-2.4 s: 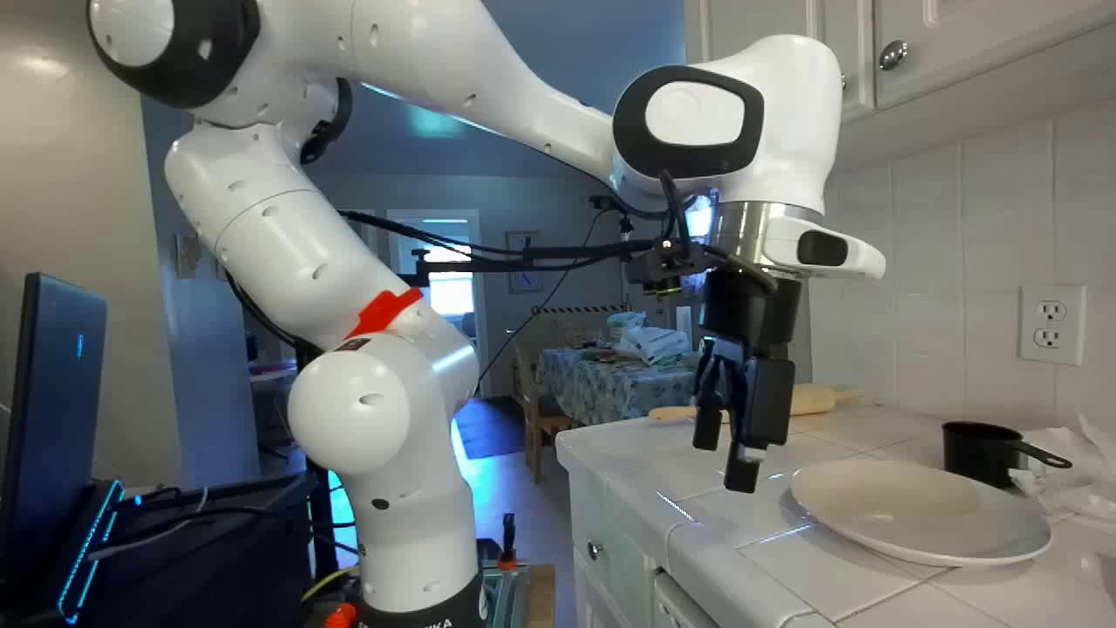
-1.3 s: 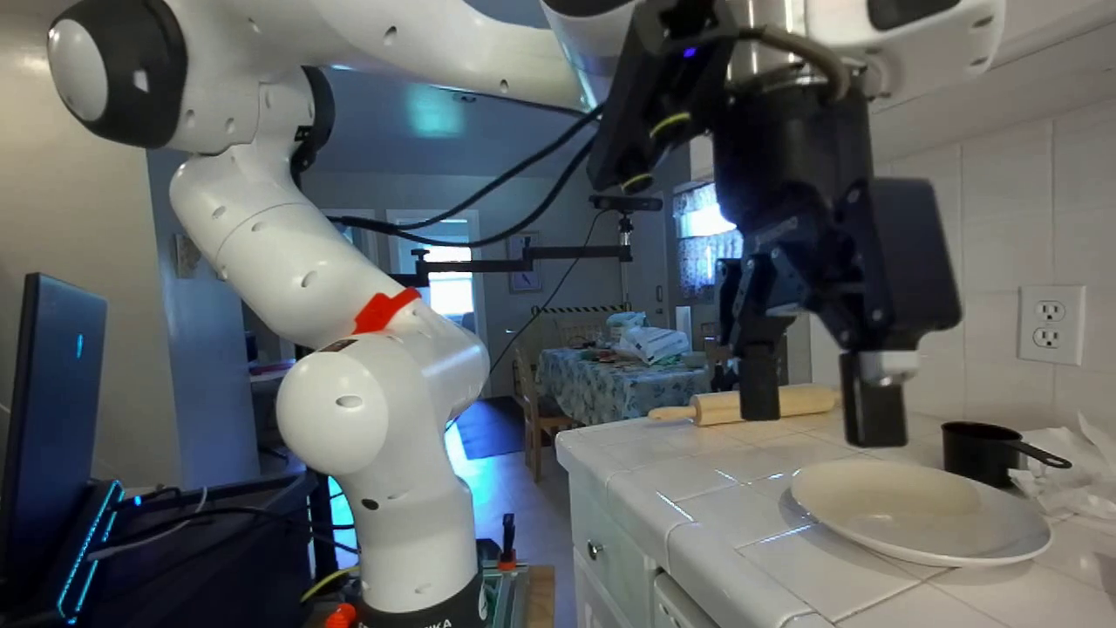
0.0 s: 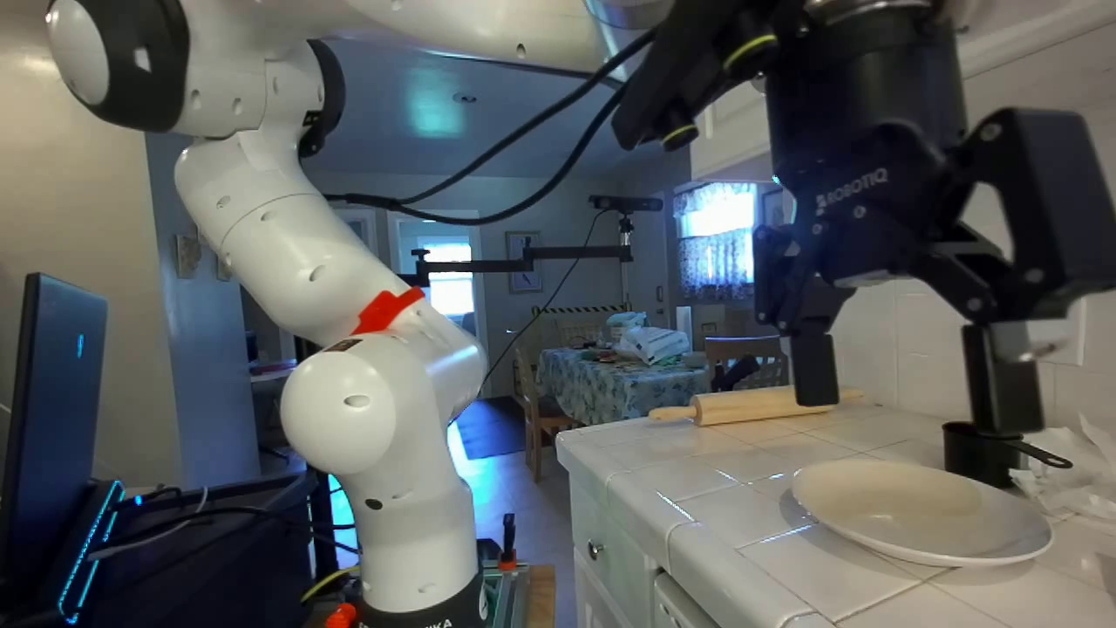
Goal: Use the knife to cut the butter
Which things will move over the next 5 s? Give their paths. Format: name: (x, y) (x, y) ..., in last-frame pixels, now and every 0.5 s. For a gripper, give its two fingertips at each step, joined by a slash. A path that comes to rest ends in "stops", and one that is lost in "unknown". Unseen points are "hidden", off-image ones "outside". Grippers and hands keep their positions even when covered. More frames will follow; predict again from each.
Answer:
gripper: (998, 436)/(821, 408) outside outside outside outside outside outside outside outside outside outside

